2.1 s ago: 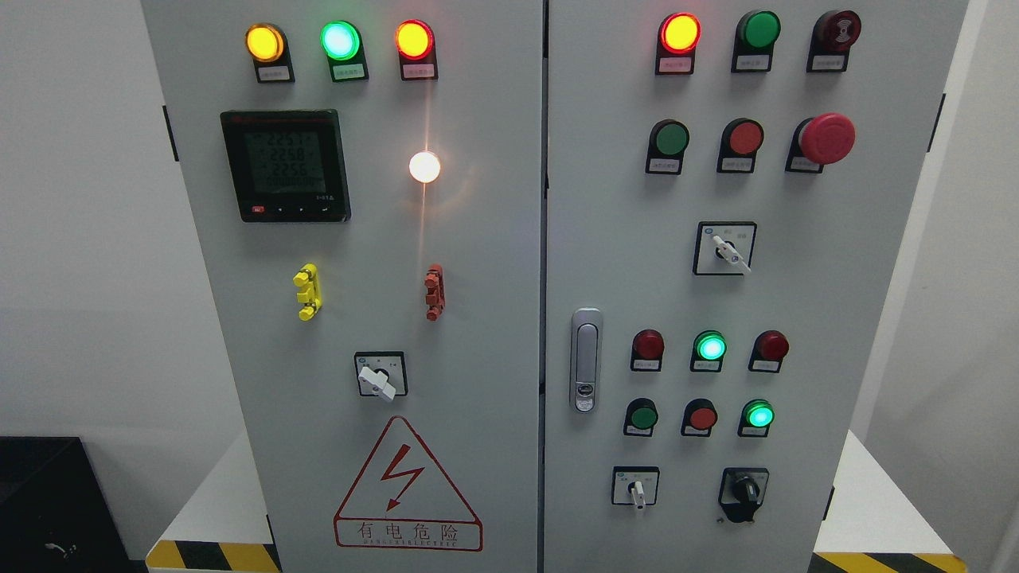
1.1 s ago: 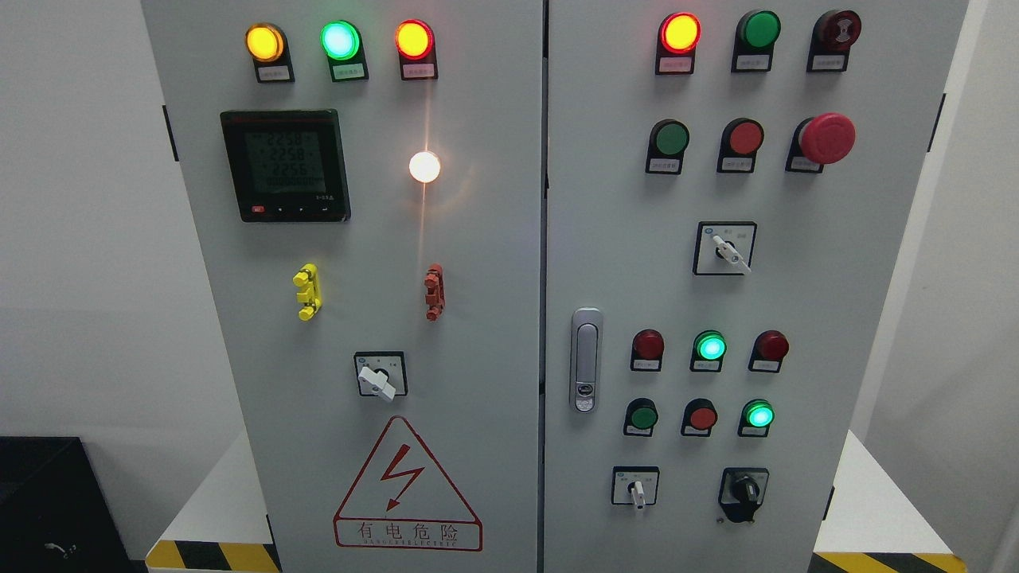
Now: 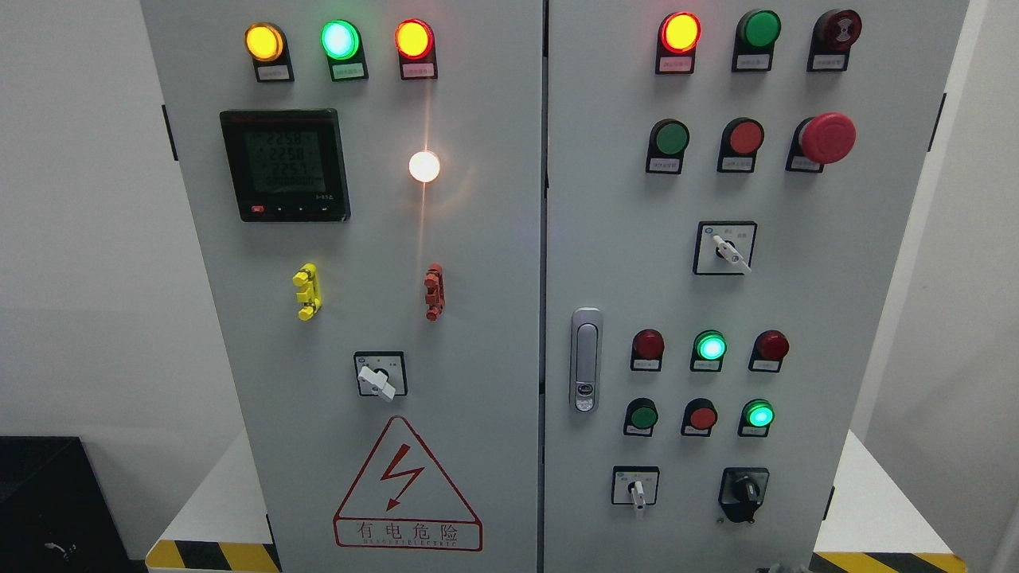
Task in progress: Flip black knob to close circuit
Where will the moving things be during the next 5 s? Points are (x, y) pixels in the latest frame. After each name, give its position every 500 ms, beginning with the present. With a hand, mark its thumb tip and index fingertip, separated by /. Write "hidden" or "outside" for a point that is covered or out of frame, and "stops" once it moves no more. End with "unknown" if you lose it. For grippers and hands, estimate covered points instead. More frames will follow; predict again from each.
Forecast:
grey five-fingered robot hand: outside (704, 557)/(763, 568) (711, 539)/(768, 564) (717, 526)/(774, 558) (725, 514)/(781, 552) (730, 510)/(789, 548) (734, 509)/(794, 548) (738, 510)/(799, 548) (743, 512)/(803, 549) stops

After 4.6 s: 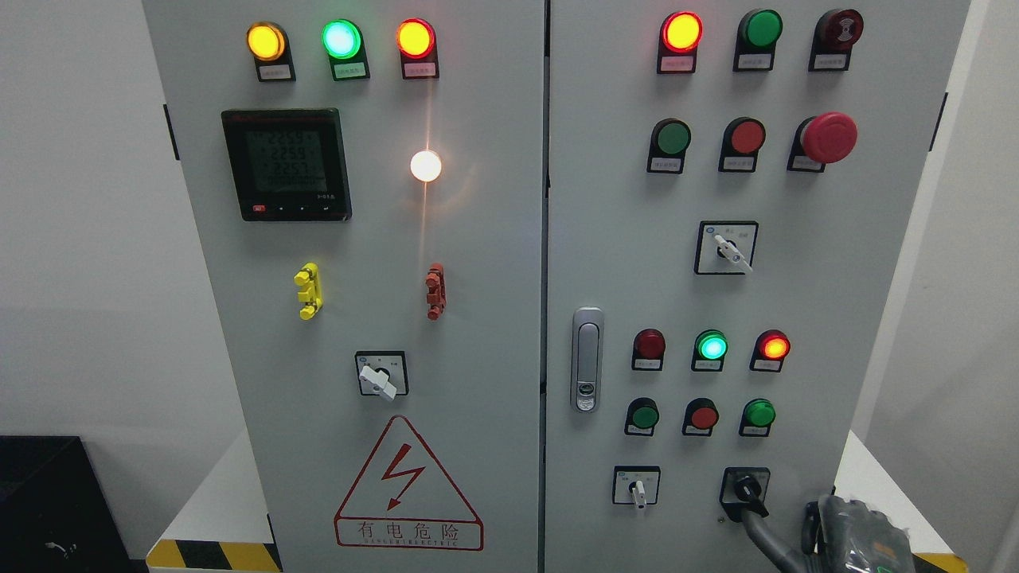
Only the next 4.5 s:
grey five-fingered robot hand: (747, 514)/(807, 549) (750, 514)/(810, 549) (748, 514)/(808, 549) (745, 513)/(806, 549) (742, 513)/(802, 550) (731, 519)/(790, 555) (732, 540)/(782, 562) (732, 561)/(774, 570) (745, 571)/(780, 565) (751, 571)/(776, 563)

